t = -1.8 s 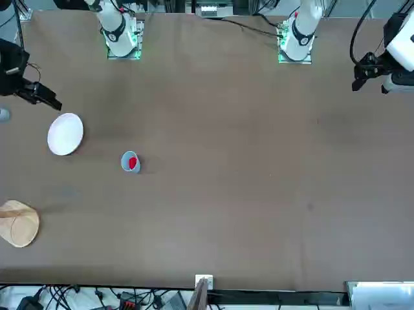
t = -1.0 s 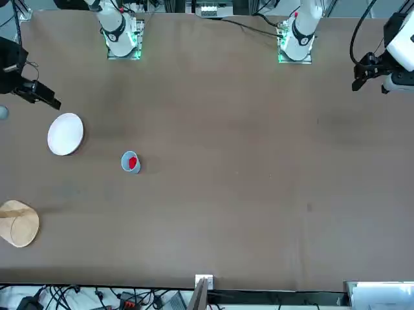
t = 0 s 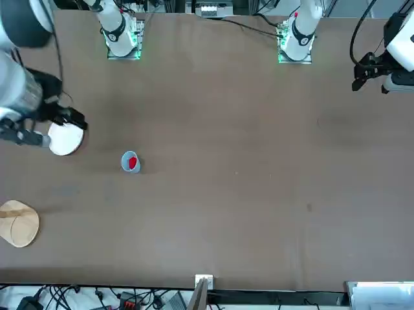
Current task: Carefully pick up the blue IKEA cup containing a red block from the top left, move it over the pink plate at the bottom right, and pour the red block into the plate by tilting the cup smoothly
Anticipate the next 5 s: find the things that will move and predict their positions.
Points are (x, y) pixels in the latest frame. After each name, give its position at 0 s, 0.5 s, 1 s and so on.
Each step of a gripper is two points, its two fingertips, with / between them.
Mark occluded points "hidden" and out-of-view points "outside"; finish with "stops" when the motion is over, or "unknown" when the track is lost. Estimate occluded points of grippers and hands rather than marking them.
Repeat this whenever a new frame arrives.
left gripper: (85, 129)/(87, 125) (104, 142)/(106, 137) (123, 154)/(126, 149) (132, 163)/(137, 156) (133, 166)/(139, 159) (135, 168)/(141, 160) stops

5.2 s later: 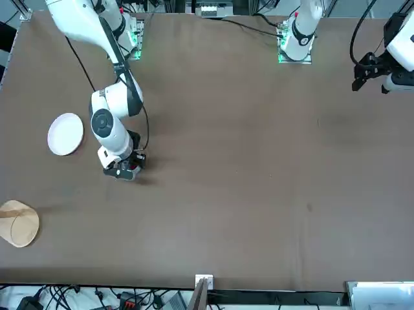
blue cup: (131, 162) (130, 163) (129, 162) (126, 160) (118, 153) (105, 146) (83, 139) (65, 133) (66, 129) (66, 126) (67, 122)
red block: (133, 163) hidden (130, 164) (127, 161) (118, 154) (104, 147) (82, 140) (64, 133) hidden hidden hidden
left gripper: (136, 167)/(141, 163) (136, 166)/(139, 163) (135, 164)/(137, 162) (133, 161)/(135, 159) (125, 154)/(127, 152) (113, 146)/(115, 144) (89, 139)/(91, 137) (72, 133)/(74, 130) (71, 128)/(71, 126) (69, 123)/(68, 121) (68, 120)/(67, 117)

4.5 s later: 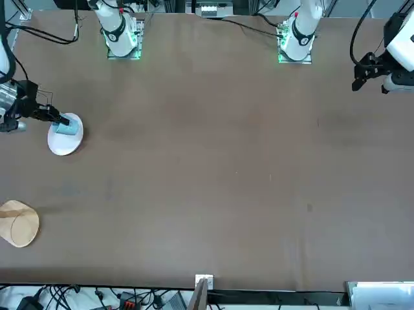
blue cup: (66, 126) (67, 122) (68, 119) (69, 115) (68, 116) (68, 116) (66, 114) (63, 112) (62, 111) (65, 121) (62, 136)
left gripper: (69, 123)/(68, 121) (68, 120)/(67, 117) (67, 116)/(66, 114) (66, 113)/(65, 110) (64, 113)/(63, 111) (61, 112)/(61, 110) (58, 110)/(59, 107) (54, 108)/(55, 105) (53, 107)/(54, 104) (57, 116)/(57, 114) (56, 133)/(56, 131)

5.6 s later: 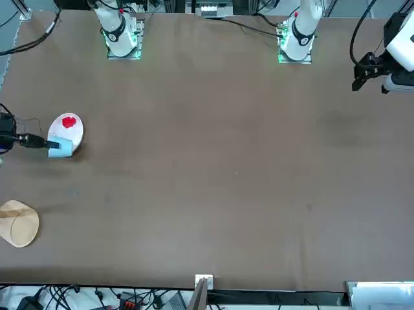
blue cup: (60, 148) (61, 149) (69, 150) (91, 152) (107, 156) (116, 162) (126, 169) (131, 172) stops
left gripper: (59, 147)/(59, 144) (66, 150)/(66, 148) (76, 154)/(76, 151) (96, 160)/(98, 157) (111, 166)/(114, 163) (121, 173)/(123, 170) (130, 179)/(133, 177) (135, 184)/(138, 180) (135, 185)/(138, 180) (129, 189)/(133, 184) (111, 182)/(114, 177)

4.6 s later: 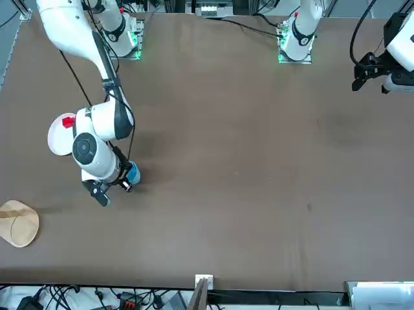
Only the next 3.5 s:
left gripper: (127, 191)/(131, 185) (106, 179)/(108, 174) (84, 168)/(85, 163) (68, 143)/(69, 139) (62, 127)/(63, 123) (59, 116)/(61, 112) (61, 112)/(62, 108) (61, 112)/(62, 108)

